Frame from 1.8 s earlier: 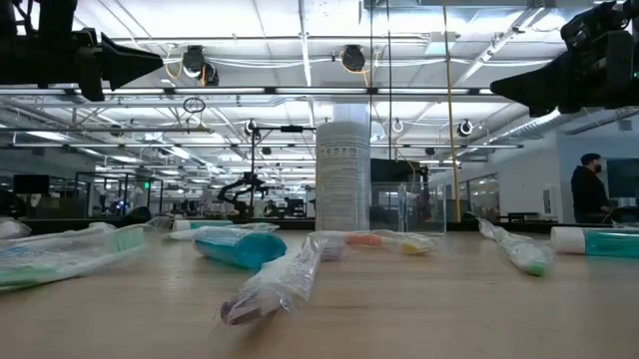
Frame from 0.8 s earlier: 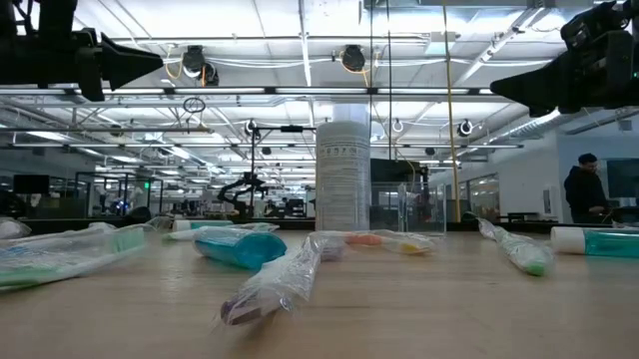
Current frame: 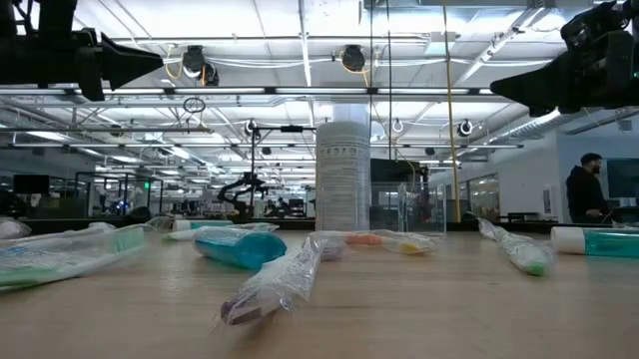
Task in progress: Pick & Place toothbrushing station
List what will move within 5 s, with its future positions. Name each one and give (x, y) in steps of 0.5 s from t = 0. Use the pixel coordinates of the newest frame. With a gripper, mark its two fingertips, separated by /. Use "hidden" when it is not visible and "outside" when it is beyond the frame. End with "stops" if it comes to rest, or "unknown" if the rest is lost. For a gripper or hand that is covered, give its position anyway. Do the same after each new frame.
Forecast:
wrapped green and white toothbrush: (222, 232) (222, 232) (222, 232) (222, 232) (222, 232) (222, 232) (222, 232) (222, 232) (227, 231) (271, 139) (313, 85)
robot's left gripper: (161, 56)/(163, 60) (162, 56)/(161, 50) (165, 75)/(162, 61) (170, 90)/(165, 73) (190, 56)/(186, 40) (229, 113)/(234, 107) (265, 142)/(274, 139) (252, 223)/(262, 222) (248, 242)/(255, 242) (303, 166)/(303, 165) (329, 23)/(330, 21)
robot's right gripper: (494, 93)/(493, 93) (494, 93)/(493, 93) (494, 64)/(494, 65) (493, 78)/(493, 78) stops

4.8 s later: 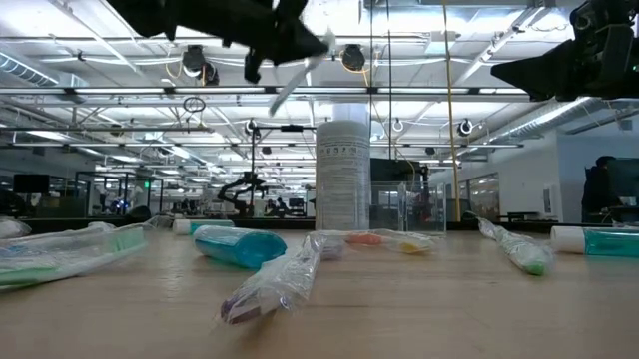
wrapped green and white toothbrush: (304, 71) (327, 106) (351, 120) (349, 162) (344, 172) (339, 182) stops
clear acrylic organizer: (380, 209) (380, 209) (380, 209) (377, 209) (373, 209) (368, 209) stops
robot's left gripper: (326, 44)/(326, 44) (337, 78)/(338, 77) (365, 87)/(365, 86) (372, 136)/(372, 136) (362, 152)/(368, 152) (314, 144)/(326, 147) (220, 115)/(230, 114) (205, 148)/(209, 144) (227, 133)/(229, 128) (239, 124)/(242, 118) (240, 124)/(242, 118)
robot's right gripper: (493, 77)/(493, 77) (494, 73)/(494, 73) (494, 72)/(494, 72) (494, 72)/(494, 72) (494, 72)/(494, 72) (494, 74)/(493, 74) (494, 74)/(493, 74) (494, 72)/(494, 72) (516, 11)/(516, 11) outside (401, 96)/(400, 98)

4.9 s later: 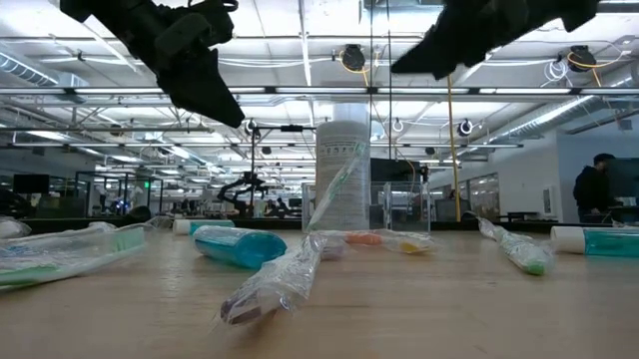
small teal mouthwash bottle: (599, 241) (599, 241) (601, 241) (607, 238) (594, 222) (453, 126) (363, 120) (355, 163) (355, 193) (357, 201) (357, 201)
robot's left gripper: (241, 124)/(244, 118) (241, 124)/(241, 118) (241, 124)/(241, 117) (241, 124)/(241, 117) (241, 124)/(241, 117) (251, 113)/(252, 105) stops
robot's right gripper: (393, 71)/(393, 72) (523, 164)/(516, 176) (577, 227)/(564, 238) (590, 248)/(576, 254) (550, 209)/(542, 217) (399, 47)/(402, 53) (349, 99)/(353, 103) (341, 143)/(348, 145) (344, 163)/(351, 163) (343, 163)/(353, 164) (361, 133)/(368, 137)

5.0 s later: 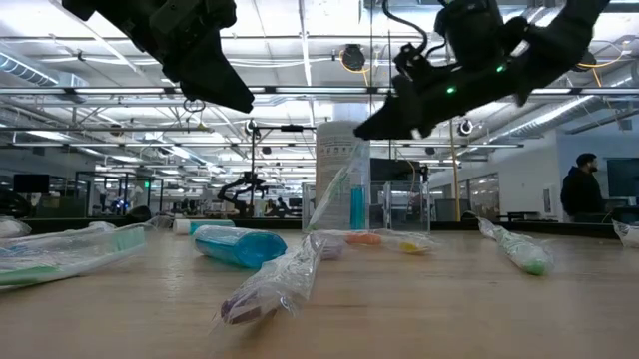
wrapped grey toothbrush: (493, 231) (493, 231) (493, 231) (507, 232) (508, 233) (507, 233) (506, 233) (506, 233) (507, 233) (510, 232) (505, 196)
robot's left gripper: (252, 109)/(253, 101) (255, 105)/(256, 96) (257, 102)/(258, 93) (257, 102)/(258, 93) (257, 102)/(258, 93) (257, 102)/(258, 93) (257, 102)/(258, 93) (257, 102)/(258, 93) (257, 102)/(258, 93) (257, 102)/(258, 93) (265, 92)/(267, 81)
robot's right gripper: (361, 133)/(368, 137) (455, 145)/(464, 151) (480, 203)/(492, 205) (505, 228)/(519, 228) (514, 239)/(521, 240) (502, 231)/(502, 231) (470, 199)/(470, 199) (474, 202)/(486, 202) (479, 220)/(501, 221) (479, 238)/(492, 238) (451, 198)/(451, 199)

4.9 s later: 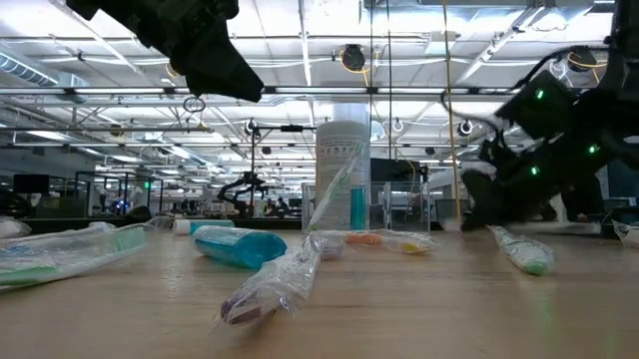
wrapped grey toothbrush: (517, 227) (457, 73) (407, 104) (386, 134) (384, 158) (391, 181) (393, 189) stops
robot's left gripper: (261, 97)/(263, 87) (286, 57)/(290, 43) (288, 59)/(292, 48) (290, 56)/(295, 48) (289, 61)/(294, 54) (286, 70)/(291, 61) (280, 68)/(284, 58) (201, 76)/(203, 68) (161, 100)/(158, 82) (118, 168)/(121, 149) (84, 227)/(103, 213)
robot's right gripper: (464, 223)/(465, 224) (421, 46)/(422, 47) (364, 75)/(365, 76) (360, 126)/(361, 127) (350, 130)/(351, 130) (346, 130)/(355, 135) (343, 106)/(353, 110) (378, 95)/(385, 99) stops

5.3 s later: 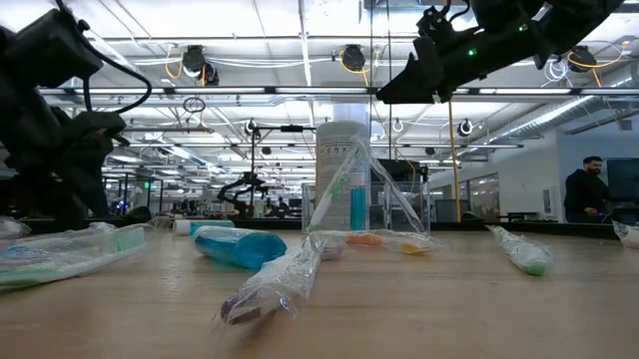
wrapped blue and white toothbrush: (52, 241) (54, 238) (55, 238) (58, 239) (107, 207) (210, 127) (296, 59) (326, 162) (324, 170) (323, 178) (323, 183)
robot's left gripper: (89, 228)/(108, 214) (103, 236)/(124, 223) (112, 231)/(130, 214) (107, 250)/(125, 236) (154, 218)/(157, 215) (231, 42)/(231, 42) outside (331, 102)/(332, 101) (330, 129)/(333, 128) (308, 137)/(320, 135) (244, 143)/(252, 145)

